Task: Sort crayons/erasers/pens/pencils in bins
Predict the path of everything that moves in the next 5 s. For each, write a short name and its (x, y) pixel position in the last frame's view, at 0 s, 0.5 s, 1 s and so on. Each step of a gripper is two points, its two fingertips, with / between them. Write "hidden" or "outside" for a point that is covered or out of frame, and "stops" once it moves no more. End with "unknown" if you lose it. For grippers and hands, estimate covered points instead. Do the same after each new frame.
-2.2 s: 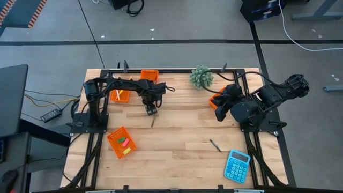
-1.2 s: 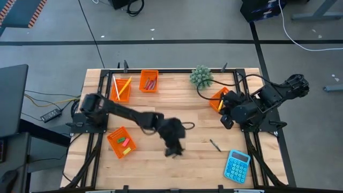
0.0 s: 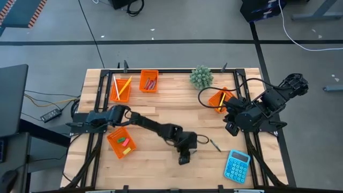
grey crayon: (191, 153) (191, 139) (192, 130) (194, 122) hidden hidden hidden hidden hidden hidden (203, 102)
robot's left gripper: (189, 158)/(190, 160) (191, 143)/(191, 143) (194, 125)/(193, 128) (191, 121)/(189, 126) (190, 119)/(189, 123) (189, 118)/(189, 119) (190, 110)/(189, 111) (177, 99)/(177, 99) (166, 78)/(166, 78) (173, 76)/(174, 76) (163, 75)/(163, 76)
robot's right gripper: (224, 121)/(225, 118) (228, 127)/(230, 124) (233, 124)/(234, 121) (232, 123)/(234, 121) (231, 121)/(232, 119) (229, 118)/(231, 116) (229, 118)/(231, 116) (228, 116)/(230, 114) (228, 116)/(230, 113) (227, 111)/(229, 109) (220, 108)/(223, 107)

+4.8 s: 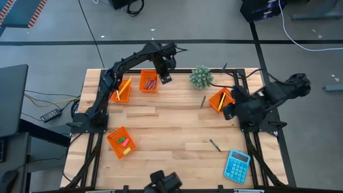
robot's left gripper: (166, 78)/(166, 80) (164, 68)/(164, 68) (155, 53)/(155, 53) (157, 52)/(157, 52) (154, 57)/(154, 57) (153, 65)/(154, 66) (150, 65)/(150, 66) (150, 64)/(150, 65) (149, 66)/(149, 66) (148, 68)/(148, 69) (147, 71)/(147, 71)
robot's right gripper: (225, 109)/(227, 108) (208, 108)/(211, 107) (198, 110)/(202, 109) (193, 109)/(197, 109) (193, 112)/(196, 112) (192, 114)/(195, 116) (201, 112)/(204, 113) (198, 109)/(201, 109) (202, 113)/(205, 114) stops

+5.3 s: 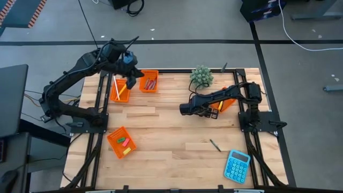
robot's right gripper: (202, 112)/(207, 114) (209, 110)/(214, 110) (208, 108)/(213, 108) (208, 104)/(212, 104) (208, 104)/(211, 103) (202, 99)/(206, 98) (205, 99)/(208, 98) (205, 99)/(208, 98) (206, 98)/(210, 96) (210, 98)/(213, 97) (212, 101)/(215, 99)

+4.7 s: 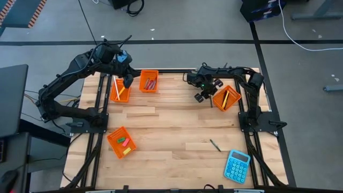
grey crayon: (211, 101) (212, 103) (212, 103) (212, 102) (209, 102) (206, 101) (188, 96) (160, 82) (147, 82) hidden hidden
robot's left gripper: (140, 74)/(140, 75) (138, 75)/(139, 76) (138, 75)/(138, 76) (138, 76)/(138, 76) (136, 78)/(136, 79) (136, 78)/(136, 79) (136, 77)/(137, 78) (134, 71)/(134, 72) (133, 71)/(134, 72) stops
robot's right gripper: (210, 98)/(213, 96) (210, 102)/(213, 100) (209, 102)/(212, 101) (209, 102)/(210, 101) (205, 102)/(207, 101) (205, 101)/(205, 101) (187, 92)/(188, 92) (161, 77)/(161, 77) (149, 73)/(150, 73) (150, 79)/(151, 79) (151, 80)/(152, 81)

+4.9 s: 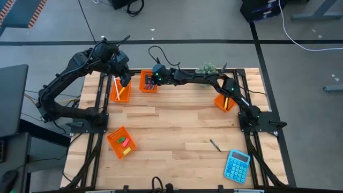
robot's left gripper: (134, 74)/(135, 75) (134, 74)/(134, 75) (132, 77)/(132, 78) (132, 77)/(133, 78) (132, 77)/(133, 78) (136, 80)/(136, 81) (140, 81)/(140, 82) stops
robot's right gripper: (151, 80)/(152, 80) (152, 82)/(154, 82) (149, 83)/(153, 83) (183, 113)/(187, 109) (202, 136)/(207, 133) (214, 148)/(219, 145) (215, 153)/(220, 151) (216, 152)/(221, 149) (213, 150)/(218, 147) (215, 148)/(219, 145) (216, 147)/(219, 145)

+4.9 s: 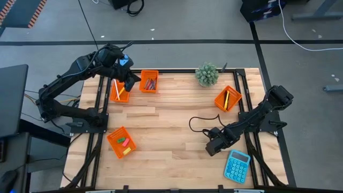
dark green crayon: (215, 145) hidden hidden (191, 135) (178, 110) (167, 97) (148, 85) hidden hidden hidden hidden
robot's left gripper: (141, 80)/(141, 80) (142, 77)/(142, 78) (143, 77)/(143, 77) (144, 75)/(144, 76) (143, 73)/(143, 74) (139, 68)/(139, 68) (133, 62)/(133, 63) (131, 65)/(132, 66) (130, 69)/(130, 69) stops
robot's right gripper: (216, 148)/(219, 145) (218, 146)/(219, 145) (212, 147)/(213, 147) (194, 140)/(195, 139) (179, 116)/(180, 116) (167, 103)/(168, 102) (149, 90)/(150, 90) (148, 86)/(149, 86) (151, 81)/(152, 82) (153, 82)/(155, 83) (148, 90)/(150, 90)

